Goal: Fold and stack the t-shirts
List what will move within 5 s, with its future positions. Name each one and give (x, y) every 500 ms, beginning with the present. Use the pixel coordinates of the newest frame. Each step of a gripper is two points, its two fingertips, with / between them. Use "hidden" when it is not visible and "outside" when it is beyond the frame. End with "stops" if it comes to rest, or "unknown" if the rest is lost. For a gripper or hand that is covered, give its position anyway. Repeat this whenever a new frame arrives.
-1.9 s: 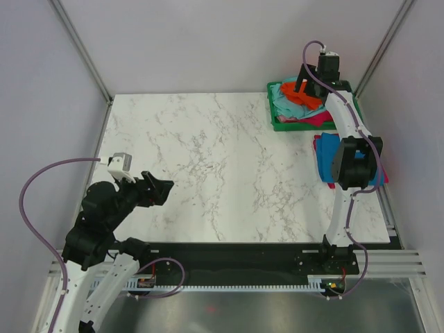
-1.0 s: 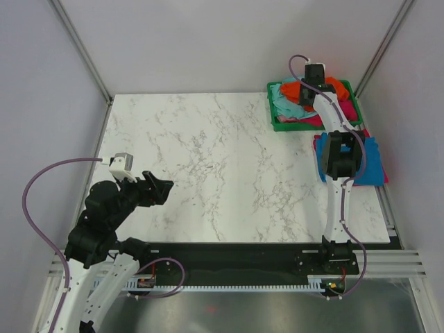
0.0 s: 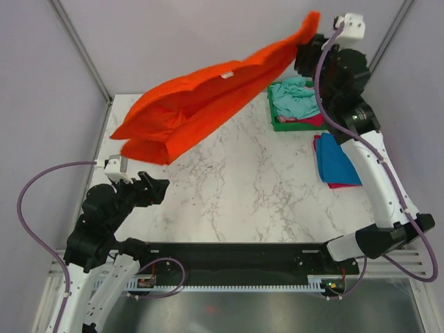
orange t-shirt: (199, 107) (202, 173) (203, 191) (203, 191) (201, 190) (227, 177) (235, 174) (234, 174) (234, 174) (234, 174) (255, 168)
robot's left gripper: (148, 180)/(167, 179) (143, 178)/(163, 177) (152, 182)/(168, 180) (173, 215)/(189, 215) (172, 217)/(187, 217) (184, 223)/(198, 225) (224, 232)/(235, 236) (223, 238)/(234, 243) (224, 241)/(229, 243) (221, 232)/(221, 232) (176, 173)/(176, 173)
robot's right gripper: (294, 47)/(305, 48) (299, 150)/(322, 156) (264, 191)/(284, 192) (248, 208)/(265, 208) (252, 194)/(252, 194) (280, 153)/(280, 153) (280, 170)/(280, 170) (280, 170)/(280, 170) (281, 170)/(281, 170) (282, 168)/(282, 168) (331, 113)/(331, 113)

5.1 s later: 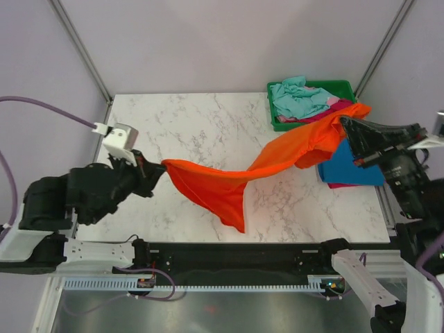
orange t-shirt: (258, 166) (280, 170) (246, 162) (237, 161) (236, 161) (231, 161) (219, 160) (208, 160) stops
robot's left gripper: (167, 166)/(167, 166) (132, 123)/(132, 123) (161, 85)/(161, 85) (150, 116)/(168, 117) (159, 129)/(176, 125) (180, 136)/(193, 131) (166, 137)/(179, 131) (149, 138)/(162, 130) (127, 159)/(142, 148) (122, 202)/(130, 188) (127, 201)/(131, 193)
robot's right gripper: (343, 113)/(343, 113) (380, 85)/(380, 85) (299, 59)/(299, 59) (257, 107)/(274, 113) (254, 85)/(274, 90) (253, 137)/(273, 138) (254, 139)/(275, 139) (254, 144)/(275, 145) (250, 159)/(270, 160) (249, 166)/(268, 166) (251, 172)/(270, 171)

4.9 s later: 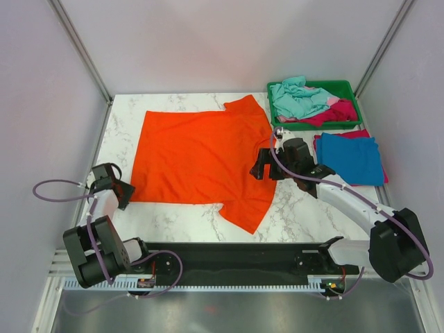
orange t-shirt: (207, 160) (208, 159) (208, 159) (209, 159) (210, 159) (210, 159) (208, 153) (208, 149) (208, 146) stops
robot's left gripper: (127, 202)/(131, 192) (130, 195)/(130, 194) (132, 190)/(132, 190) (132, 186)/(132, 186) (134, 186)/(134, 186) (132, 176)/(132, 176) (137, 170)/(137, 170) (136, 161)/(136, 161) (137, 160)/(137, 160) (129, 145)/(137, 134) (143, 166)/(155, 159)
robot's right gripper: (251, 172)/(270, 171) (252, 176)/(272, 175) (252, 207)/(272, 208) (237, 229)/(258, 226) (245, 227)/(245, 227) (255, 211)/(255, 211) (260, 176)/(260, 176) (262, 158)/(262, 158) (261, 152)/(261, 152) (260, 130)/(274, 131) (243, 172)/(253, 172)

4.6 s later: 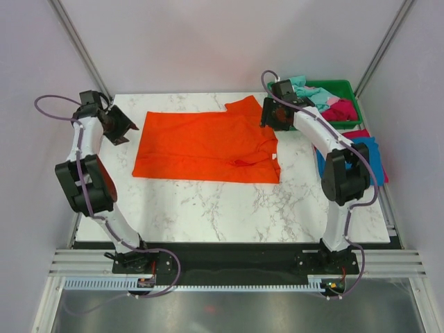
orange t-shirt: (210, 145) (210, 145) (210, 145) (210, 145) (210, 145) (210, 145) (210, 145) (210, 145) (211, 149) (215, 160) (216, 169)
robot's left gripper: (129, 140)/(138, 129) (142, 170)/(154, 163) (142, 167)/(154, 161) (144, 167)/(156, 161) (146, 174)/(159, 168) (133, 185)/(144, 174) (135, 186)/(143, 175) (136, 175)/(137, 174) (133, 171)/(133, 171) (131, 177)/(131, 176) (128, 187)/(137, 174)
robot's right gripper: (261, 127)/(275, 129) (244, 174)/(253, 174) (239, 166)/(247, 165) (227, 111)/(239, 111) (258, 157)/(274, 157) (264, 181)/(280, 184) (265, 178)/(276, 181) (269, 179)/(271, 180) (274, 184)/(274, 184) (281, 191)/(281, 191) (279, 196)/(294, 203)

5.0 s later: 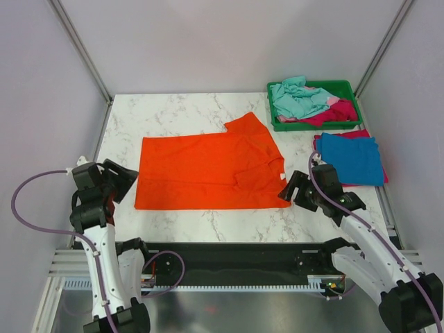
robot's left gripper: (128, 185)/(136, 172) (138, 179)/(148, 170) (146, 179)/(155, 173) (148, 180)/(157, 174) (133, 135)/(141, 128) (137, 136)/(146, 130) (141, 139)/(148, 134) (145, 138)/(145, 138) (145, 137)/(145, 137) (143, 141)/(143, 141) (141, 148)/(141, 148)
robot's right gripper: (278, 195)/(295, 202) (255, 122)/(275, 126) (244, 114)/(261, 115) (249, 116)/(252, 116) (249, 117)/(249, 117) (245, 118)/(245, 118) (245, 119)/(245, 119) (246, 119)/(246, 119) (247, 125)/(247, 125) (250, 123)/(250, 123) (257, 136)/(257, 136)

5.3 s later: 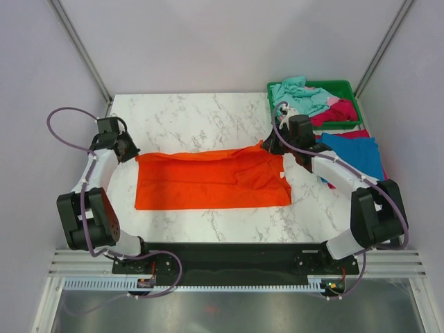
orange t-shirt: (214, 180) (214, 181) (214, 183) (214, 183) (207, 172) (215, 163) (223, 159) stops
robot's left gripper: (136, 153)/(136, 153) (136, 162)/(136, 162) (120, 166)/(134, 159) (148, 161)/(162, 158) (160, 177)/(173, 175) (183, 185)/(193, 181) (219, 197)/(229, 193) (214, 164)/(226, 161) (184, 200)/(196, 198) (187, 208)/(197, 206) (190, 213)/(200, 211)
robot's right gripper: (262, 145)/(262, 145) (265, 162)/(265, 162) (268, 188)/(283, 192) (259, 174)/(276, 177) (240, 170)/(258, 173) (221, 116)/(237, 120) (218, 106)/(231, 111) (222, 106)/(236, 110) (232, 156)/(252, 155) (244, 211)/(260, 212) (247, 212)/(249, 212)

